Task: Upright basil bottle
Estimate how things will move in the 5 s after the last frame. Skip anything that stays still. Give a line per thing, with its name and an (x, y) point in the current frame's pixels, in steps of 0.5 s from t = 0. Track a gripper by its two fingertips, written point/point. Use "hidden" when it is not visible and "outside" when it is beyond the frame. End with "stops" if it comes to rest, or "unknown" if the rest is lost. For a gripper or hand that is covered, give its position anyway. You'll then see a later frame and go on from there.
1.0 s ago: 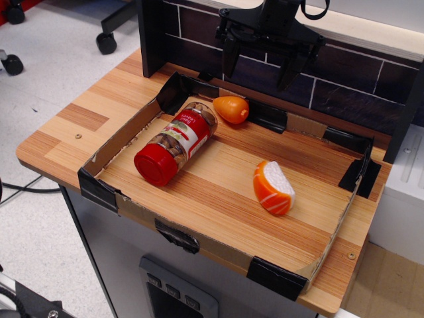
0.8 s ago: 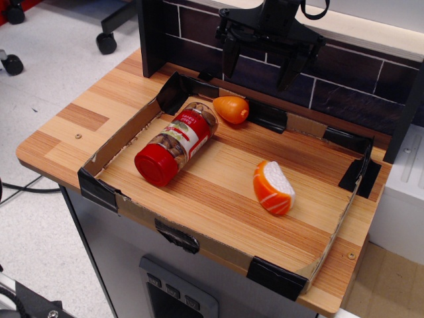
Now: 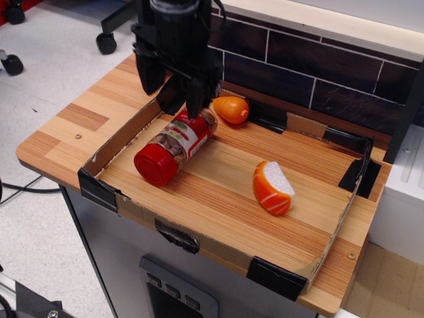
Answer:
basil bottle with red cap: (176, 143) (176, 143) (176, 143) (176, 143) (174, 142) (174, 140) (163, 129) (155, 112) (160, 102) (164, 116) (176, 130)
black robot gripper: (150, 92)/(193, 117) (138, 125)/(179, 151) (119, 137)/(164, 159) (124, 149)/(169, 171) (125, 162)/(169, 185) (126, 162)/(168, 186) (119, 136)/(166, 156) (116, 105)/(166, 122) (121, 89)/(174, 102) (128, 91)/(182, 104) (143, 85)/(197, 98)

